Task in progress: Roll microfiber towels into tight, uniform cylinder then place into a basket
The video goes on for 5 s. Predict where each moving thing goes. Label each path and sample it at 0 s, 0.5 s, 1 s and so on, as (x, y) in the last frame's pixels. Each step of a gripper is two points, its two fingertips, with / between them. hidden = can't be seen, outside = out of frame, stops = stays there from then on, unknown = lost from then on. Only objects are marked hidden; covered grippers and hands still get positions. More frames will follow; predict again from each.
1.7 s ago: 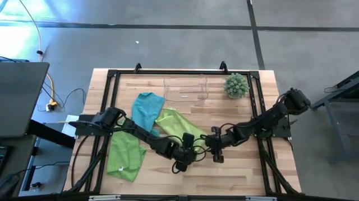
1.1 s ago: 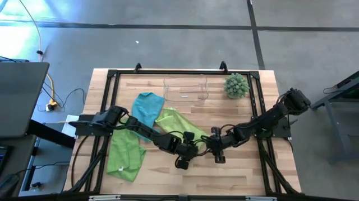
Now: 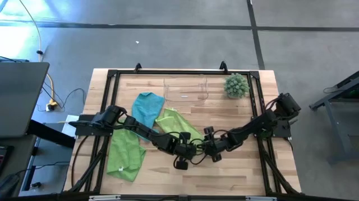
light green microfiber towel: (182, 130) (182, 131) (184, 134) (188, 126) (192, 116) (193, 138) (196, 120) (193, 128) (191, 136) (188, 143) (187, 151)
robot's left gripper: (192, 152)/(192, 153) (192, 155)/(192, 155) (193, 146)/(193, 146) (189, 120)/(189, 120) (188, 117)/(188, 117) (192, 132)/(192, 132) (198, 108)/(198, 108) (198, 107)/(198, 107) (189, 146)/(189, 146) (187, 163)/(187, 163) (183, 170)/(183, 174)
robot's right gripper: (203, 147)/(202, 141) (202, 145)/(202, 144) (201, 142)/(201, 142) (202, 120)/(202, 120) (201, 116)/(201, 116) (203, 131)/(203, 131) (206, 110)/(206, 110) (208, 107)/(208, 107) (199, 145)/(199, 145) (199, 165)/(198, 163) (196, 152)/(196, 148)

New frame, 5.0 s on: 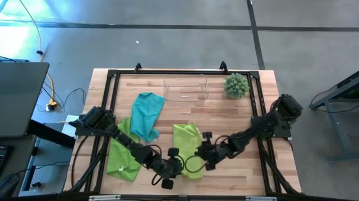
robot's left gripper: (183, 170)/(183, 174) (184, 151)/(185, 156) (181, 143)/(183, 147) (180, 145)/(182, 149) (180, 145)/(182, 150) (180, 146)/(181, 150) (180, 146)/(182, 150) (180, 145)/(182, 150) (181, 145)/(182, 149) (182, 144)/(183, 149) (186, 158)/(185, 164)
robot's right gripper: (196, 152)/(196, 148) (191, 139)/(191, 135) (189, 128)/(190, 125) (203, 120)/(203, 117) (190, 130)/(191, 127) (197, 126)/(198, 124) (186, 127)/(187, 124) (186, 117)/(188, 115) (187, 133)/(189, 130) (199, 142)/(200, 138) (205, 155)/(204, 148)

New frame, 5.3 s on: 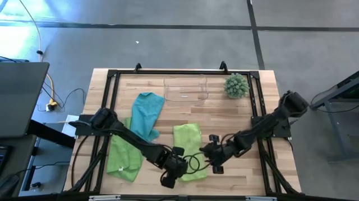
light green microfiber towel: (190, 152) (190, 152) (191, 151) (191, 149) (191, 146) (193, 141) stops
robot's left gripper: (182, 167)/(181, 173) (182, 154)/(181, 160) (180, 148)/(180, 154) (179, 152)/(179, 158) (177, 159)/(177, 165) (178, 159)/(177, 165) (180, 159)/(176, 162) (182, 159)/(178, 161) (179, 162)/(179, 162) stops
robot's right gripper: (205, 161)/(204, 154) (199, 163)/(199, 156) (200, 171)/(199, 165) (198, 144)/(199, 138) (199, 132)/(200, 126) (201, 130)/(203, 124) (206, 152)/(206, 146) (209, 160)/(210, 153) (210, 162)/(210, 155) (203, 175)/(202, 168) (199, 170)/(199, 163)

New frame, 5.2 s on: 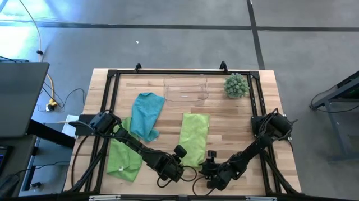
light green microfiber towel: (194, 140) (194, 140) (194, 141) (193, 141) (192, 141) (188, 140) (185, 139) (182, 138) (180, 136) (178, 134) (177, 132)
robot's left gripper: (180, 162)/(180, 162) (180, 162)/(180, 162) (180, 163)/(180, 163) (181, 164)/(181, 164) (184, 167)/(184, 167) (183, 165)/(183, 166) (185, 162)/(185, 162) (186, 163)/(186, 163) (180, 158)/(180, 158) (179, 155)/(179, 155) (177, 154)/(177, 154)
robot's right gripper: (199, 169)/(199, 164) (201, 173)/(201, 167) (199, 170)/(199, 163) (201, 166)/(201, 165) (203, 165)/(203, 165) (201, 161)/(201, 161) (201, 157)/(201, 157) (200, 155)/(200, 155) (196, 149)/(196, 149) (194, 147)/(194, 147) (193, 144)/(193, 144)

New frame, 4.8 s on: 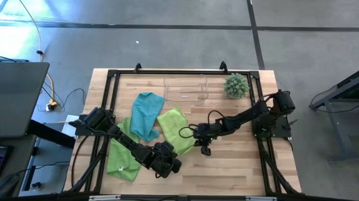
robot's left gripper: (178, 154)/(178, 154) (176, 154)/(176, 154) (175, 154)/(175, 154) (175, 154)/(175, 154) (174, 153)/(174, 153) (174, 153)/(174, 153) (172, 153)/(174, 155) (162, 146)/(164, 150) (143, 134)/(144, 137) (142, 124)/(144, 126) (169, 151)/(169, 157)
robot's right gripper: (194, 145)/(194, 145) (192, 144)/(192, 144) (192, 147)/(191, 143) (191, 151)/(190, 147) (188, 150)/(188, 146) (189, 147)/(189, 143) stops

